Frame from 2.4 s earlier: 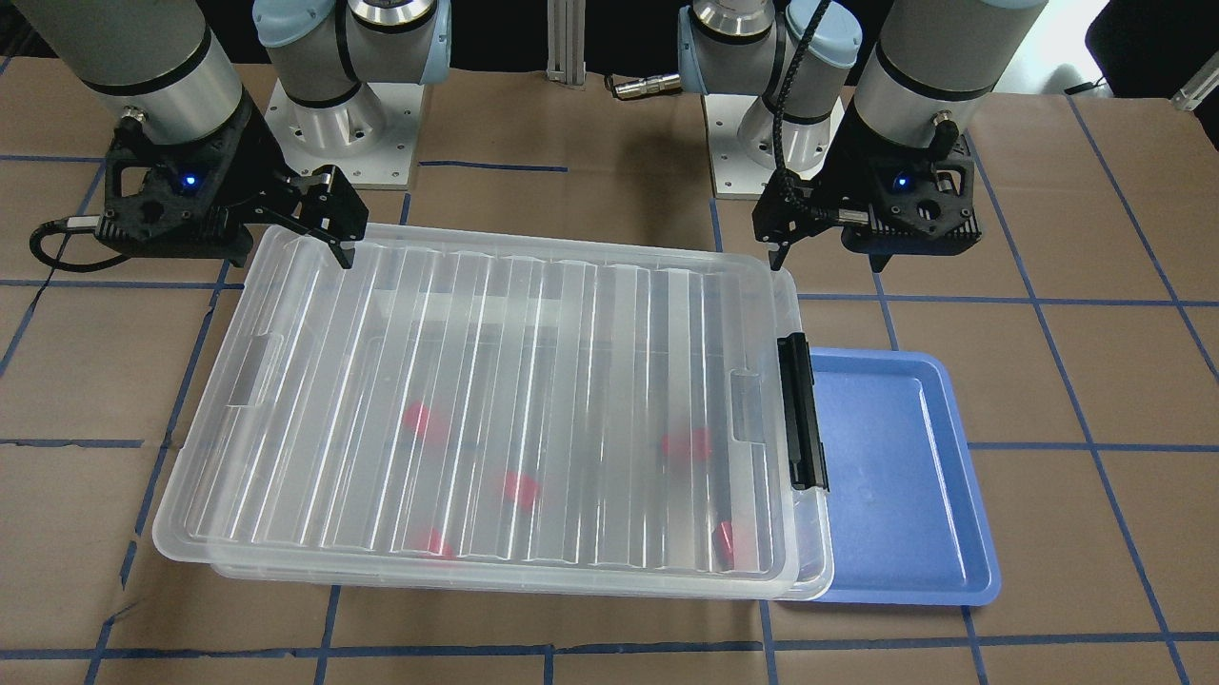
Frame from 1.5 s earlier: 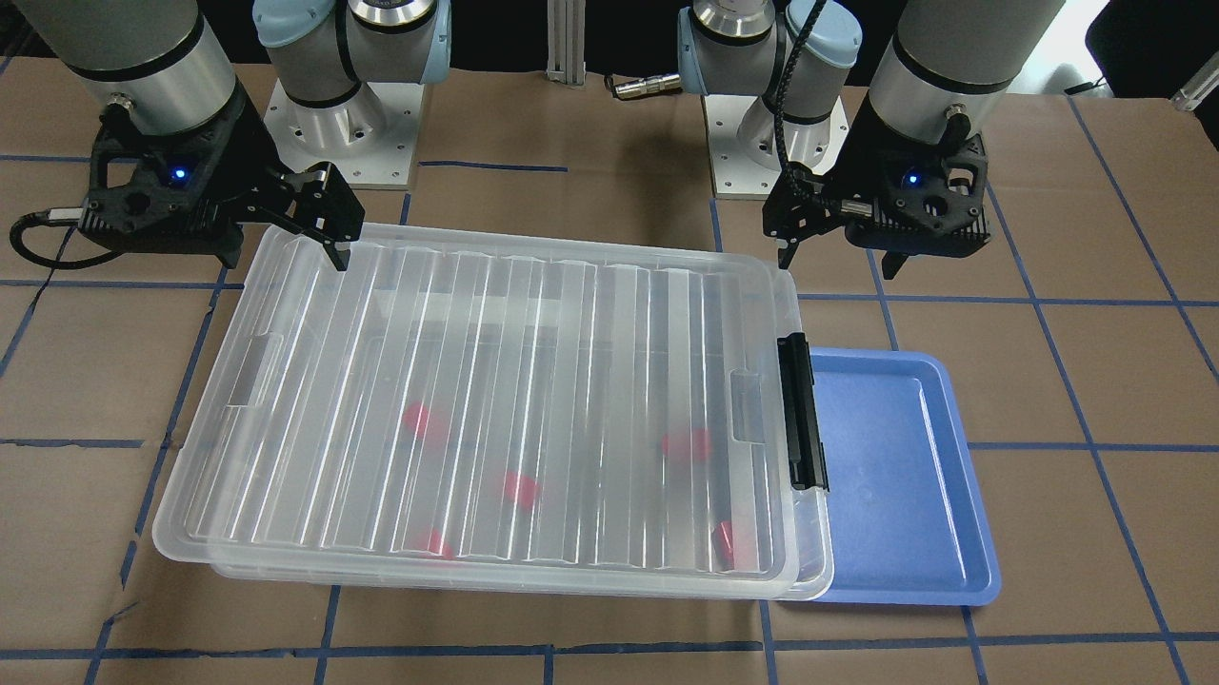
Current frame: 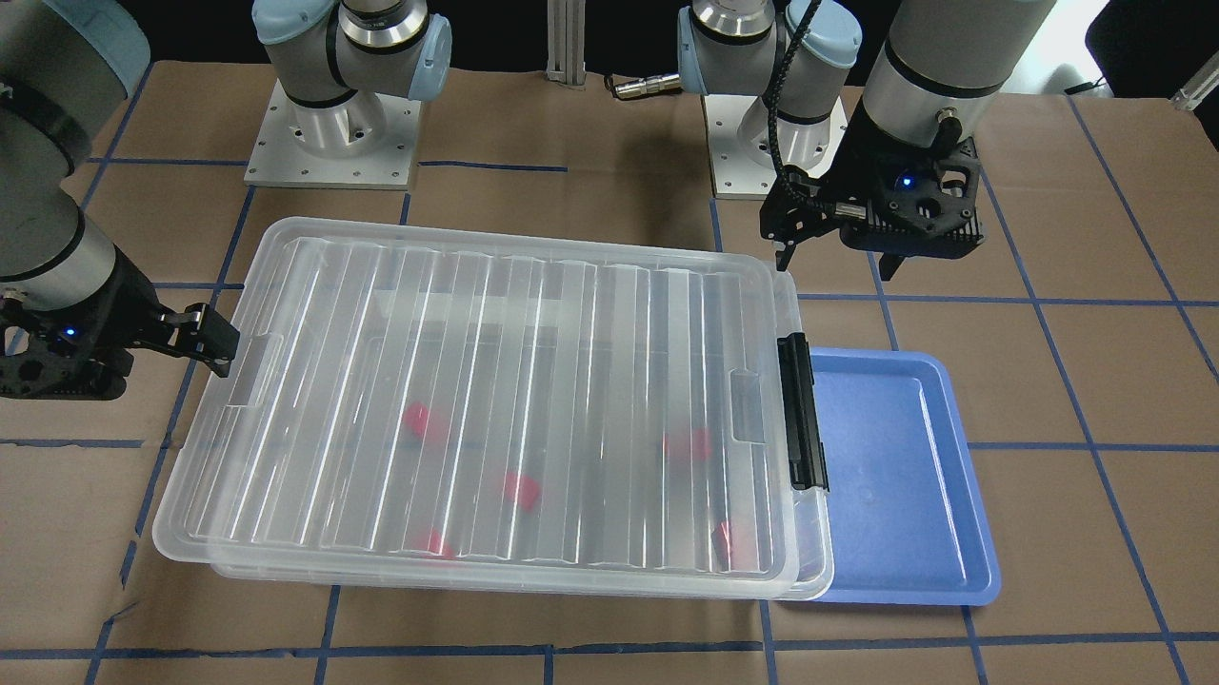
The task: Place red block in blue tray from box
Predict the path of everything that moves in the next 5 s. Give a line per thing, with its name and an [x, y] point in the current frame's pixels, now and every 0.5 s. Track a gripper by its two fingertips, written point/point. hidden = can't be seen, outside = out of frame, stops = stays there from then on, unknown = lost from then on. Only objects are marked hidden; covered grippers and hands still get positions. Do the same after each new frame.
clear ribbed plastic lid: [495, 401] [494, 401] [493, 401] [486, 401] [461, 400] [435, 398] [405, 396] [372, 394] [345, 392] [339, 392] [332, 392]
robot's left gripper: [878, 273]/[784, 265] [877, 277]/[783, 268] [877, 279]/[784, 270] [877, 281]/[784, 273] [877, 284]/[784, 277] [877, 284]/[783, 277] [876, 286]/[782, 279] [876, 288]/[783, 281] [872, 302]/[780, 295] [873, 312]/[780, 303] [876, 314]/[781, 303]
robot's right gripper: [225, 366]/[133, 364] [235, 354]/[149, 351] [242, 342]/[158, 340] [236, 339]/[149, 344] [219, 337]/[128, 347] [190, 338]/[100, 345] [163, 339]/[75, 341] [130, 335]/[42, 334] [94, 327]/[6, 324] [71, 313]/outside [136, 275]/[33, 261]

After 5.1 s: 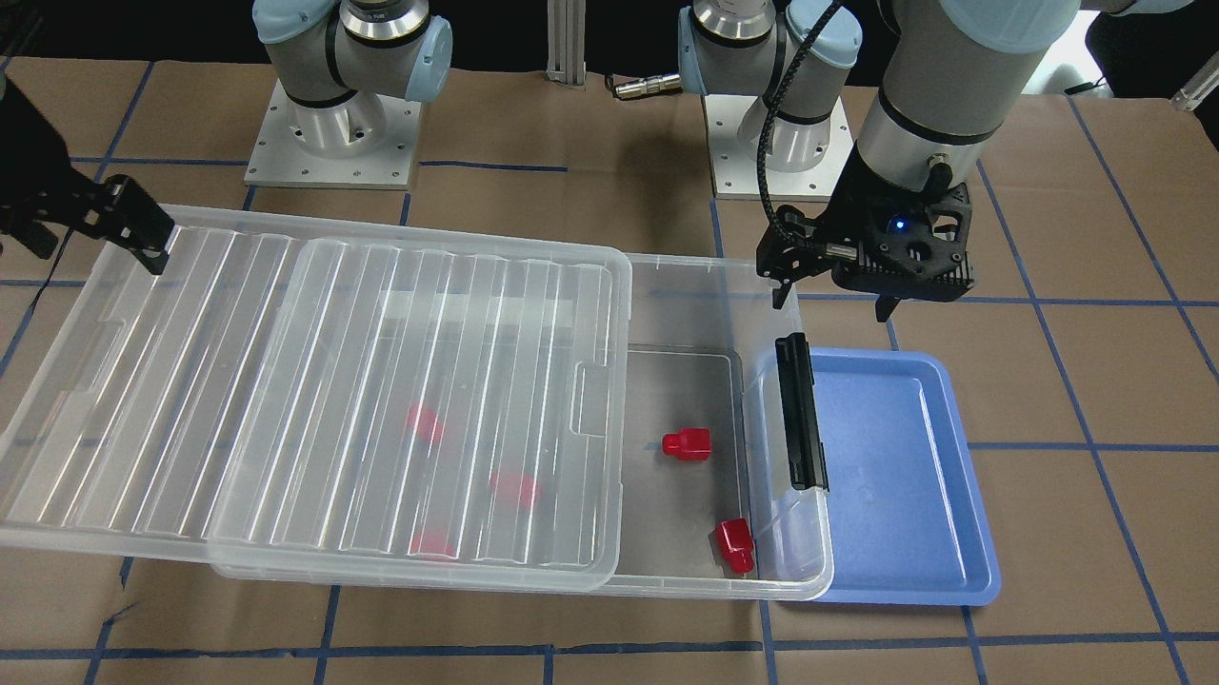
robot's left gripper: [873, 315]/[780, 302] [855, 330]/[767, 296] [831, 343]/[755, 291] [806, 332]/[741, 277] [780, 348]/[738, 284] [760, 373]/[741, 308] [723, 438]/[713, 373] [711, 453]/[704, 388] [703, 464]/[697, 402] [699, 471]/[694, 409] [696, 466]/[692, 426]
robot's right gripper: [159, 267]/[56, 251] [313, 232]/[213, 215] [342, 236]/[243, 222] stops

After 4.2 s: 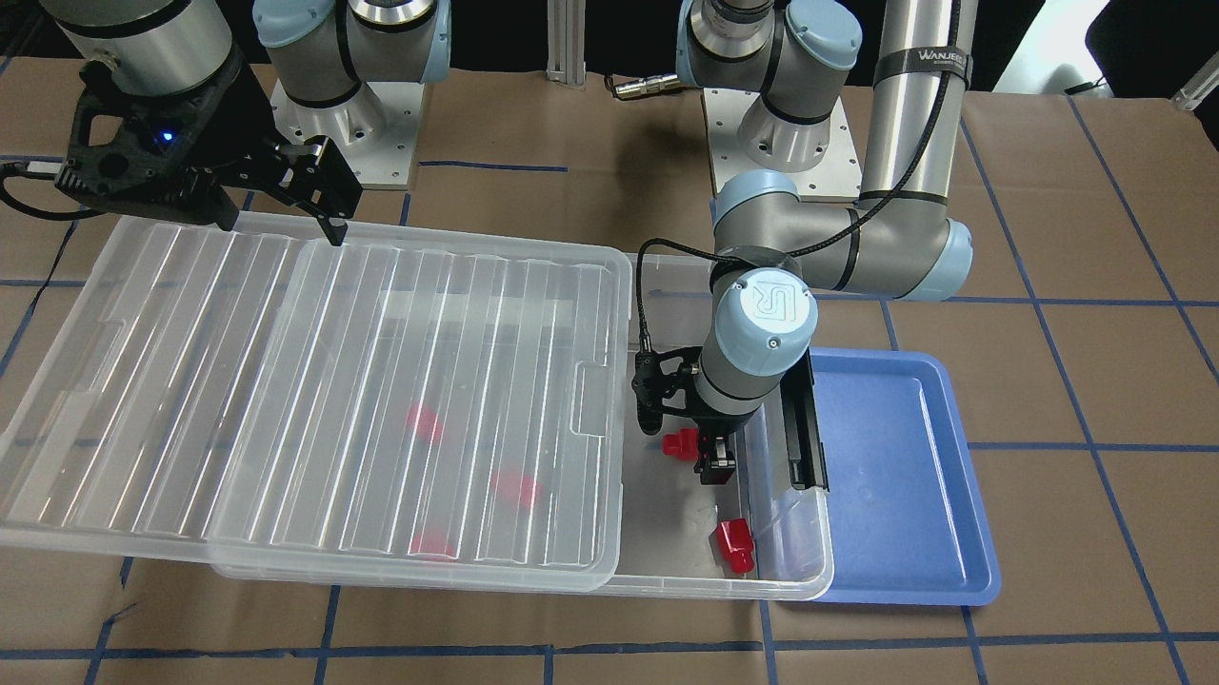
red block: [688, 445] [692, 440] [696, 435] [701, 430] [735, 388] [796, 380] [873, 394] [912, 425] [904, 452] [881, 464] [863, 474]
robot's left gripper: [701, 468]/[695, 406] [698, 471]/[693, 416] [695, 459]/[692, 434] [711, 447]/[707, 421] [740, 396]/[735, 368] [821, 396]/[810, 367] [883, 409]/[873, 380] [933, 443]/[922, 413] [916, 470]/[907, 442] [883, 480]/[875, 454] [872, 485]/[864, 458]
robot's right gripper: [336, 236]/[237, 222] [337, 237]/[237, 223] [338, 237]/[239, 223] [337, 237]/[238, 223] [336, 237]/[236, 223] [335, 236]/[235, 222] [329, 240]/[229, 227] [186, 273]/[84, 266] [49, 292]/outside [6, 289]/outside [16, 303]/outside

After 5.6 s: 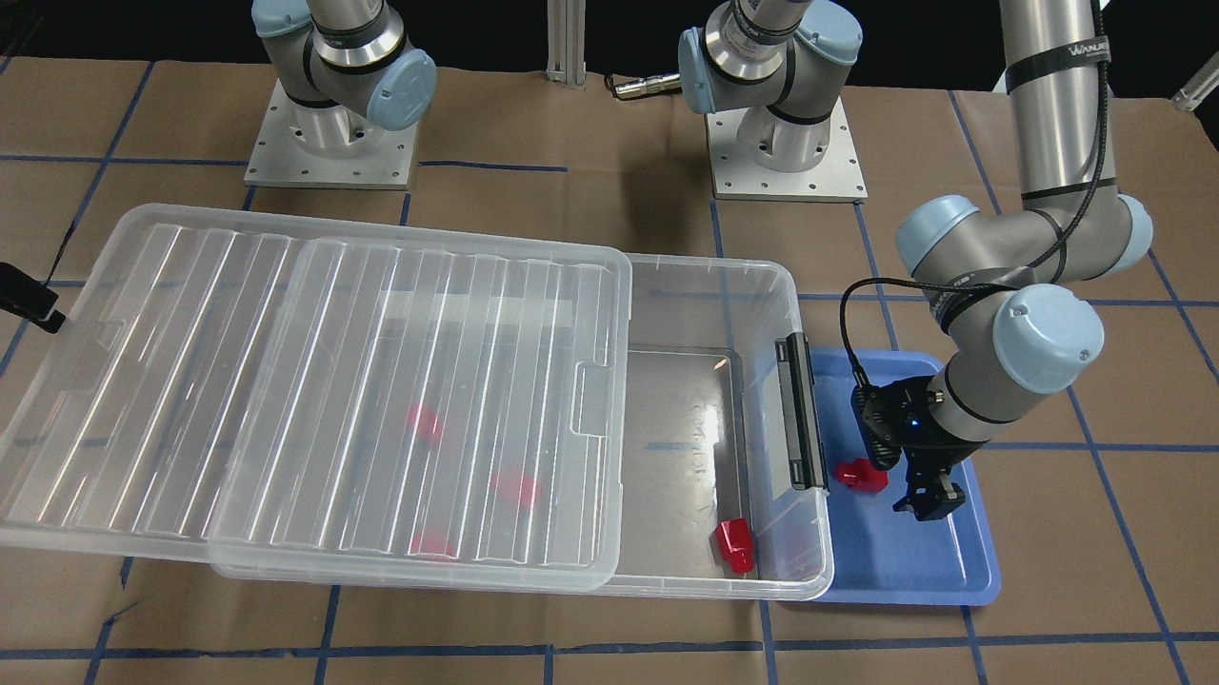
clear ribbed plastic lid: [331, 392] [353, 393] [374, 395] [400, 397] [438, 400] [463, 401] [476, 402] [485, 402] [494, 403] stops
robot's left gripper: [897, 502]/[876, 440] [920, 495]/[885, 423] [883, 466]/[825, 391] [857, 405]/[771, 345] [858, 328]/[760, 294] [859, 262]/[761, 246] [857, 231]/[764, 217] [861, 235]/[768, 221] [858, 237]/[765, 223] [853, 247]/[759, 233] [855, 251]/[761, 237]
robot's right gripper: [52, 325]/outside [81, 328]/[6, 314] [114, 331]/[37, 321] [148, 335]/[72, 328] [180, 339]/[104, 333] [202, 341]/[127, 336] [217, 342]/[143, 338] [232, 343]/[159, 341] [219, 342]/[143, 340] [206, 302]/[114, 301] [330, 252]/[230, 248]

